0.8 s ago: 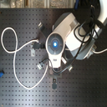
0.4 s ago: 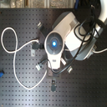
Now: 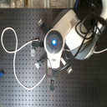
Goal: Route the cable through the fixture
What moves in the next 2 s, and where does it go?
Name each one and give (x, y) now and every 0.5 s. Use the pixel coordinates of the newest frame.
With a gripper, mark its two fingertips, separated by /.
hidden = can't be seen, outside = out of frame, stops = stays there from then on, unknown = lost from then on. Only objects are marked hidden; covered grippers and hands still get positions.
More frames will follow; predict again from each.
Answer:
robot gripper: (54, 48)/(53, 51) (56, 45)/(56, 47) (57, 42)/(56, 44) (54, 42)/(54, 44) (54, 41)/(53, 43)

